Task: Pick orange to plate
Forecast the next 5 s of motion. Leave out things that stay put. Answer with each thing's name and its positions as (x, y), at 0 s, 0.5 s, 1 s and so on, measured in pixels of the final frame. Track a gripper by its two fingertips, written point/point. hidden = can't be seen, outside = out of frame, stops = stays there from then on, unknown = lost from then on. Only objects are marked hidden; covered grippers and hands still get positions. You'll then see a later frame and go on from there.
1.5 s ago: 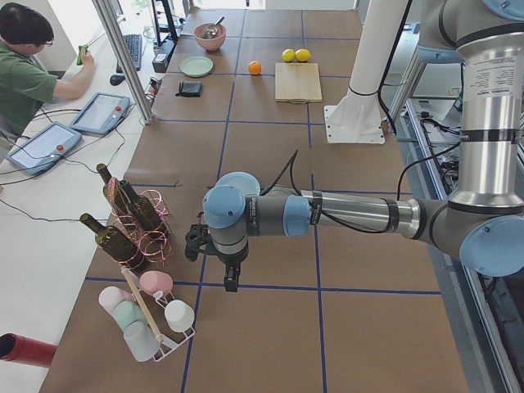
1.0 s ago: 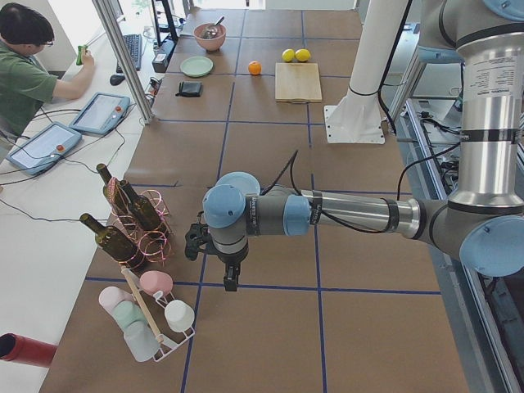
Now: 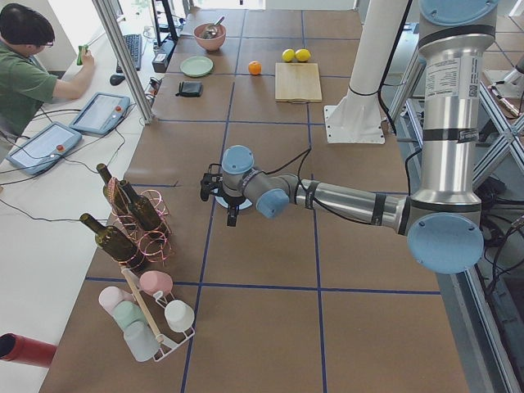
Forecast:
light blue plate: (237, 191) (237, 191) (237, 191) (238, 190) (239, 189) (239, 186) (236, 176) (231, 147) (233, 128) (246, 121) (253, 119)
robot's left gripper: (231, 223)/(234, 200) (235, 219)/(237, 199) (239, 216)/(240, 197) (241, 215)/(242, 198) (241, 211)/(242, 204) (240, 203)/(241, 202) (234, 186)/(234, 186) (228, 150)/(228, 149) (251, 130)/(250, 130) (256, 130)/(256, 130) (258, 130)/(258, 130)
robot's right gripper: (242, 5)/outside (242, 5)/outside (242, 5)/(242, 0) (242, 5)/(242, 0) (241, 5)/outside (241, 5)/outside (240, 5)/outside (239, 7)/(240, 2) (240, 10)/(241, 4) (240, 11)/(241, 5) (240, 18)/(242, 13)

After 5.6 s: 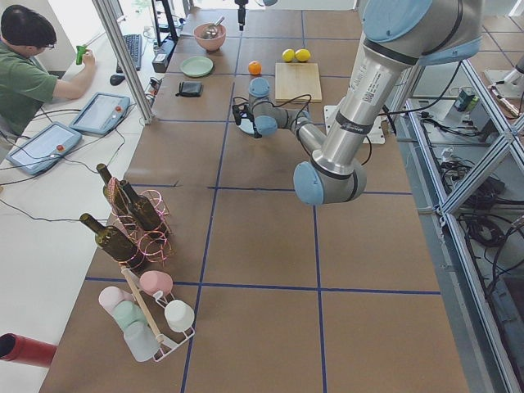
robot's left gripper: (256, 136)/(253, 124) (247, 138)/(244, 121) (242, 134)/(240, 118) (241, 134)/(239, 118) (241, 135)/(239, 118) (241, 135)/(239, 118) (241, 134)/(239, 117) (241, 134)/(239, 118) (240, 139)/(239, 122) (230, 148)/(232, 132) (222, 160)/(226, 144)
robot's right gripper: (242, 30)/(244, 25) (244, 47)/(245, 40) (250, 61)/(250, 53) (253, 66)/(253, 57) (254, 70)/(254, 61) (255, 71)/(255, 62) (255, 72)/(255, 63) (255, 69)/(254, 62) (250, 70)/(251, 64) (247, 89)/(249, 82) (250, 109)/(252, 101)

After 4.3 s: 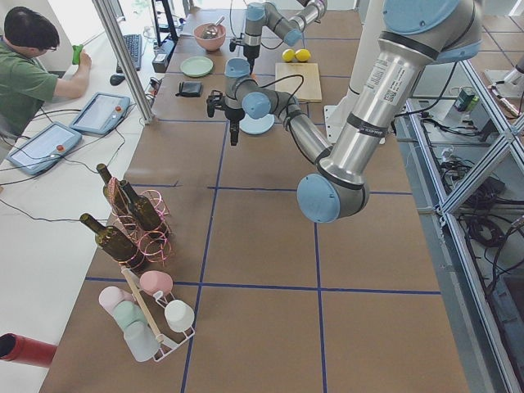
robot's left gripper: (234, 145)/(235, 128) (224, 157)/(228, 141) (220, 164)/(224, 148) (220, 166)/(224, 150) (220, 167)/(224, 150) (217, 167)/(222, 151) (216, 194)/(223, 174) (216, 252)/(225, 226) (228, 279)/(234, 250) (236, 282)/(240, 253) (237, 283)/(241, 253)
robot's right gripper: (248, 82)/(250, 75) (247, 103)/(250, 95) (254, 115)/(255, 106) (252, 119)/(254, 110) (250, 117)/(252, 105) (242, 86)/(245, 77) (240, 52)/(240, 43) (241, 27)/(239, 19) (245, 15)/(243, 9) (250, 10)/(249, 5) (252, 9)/(252, 3)

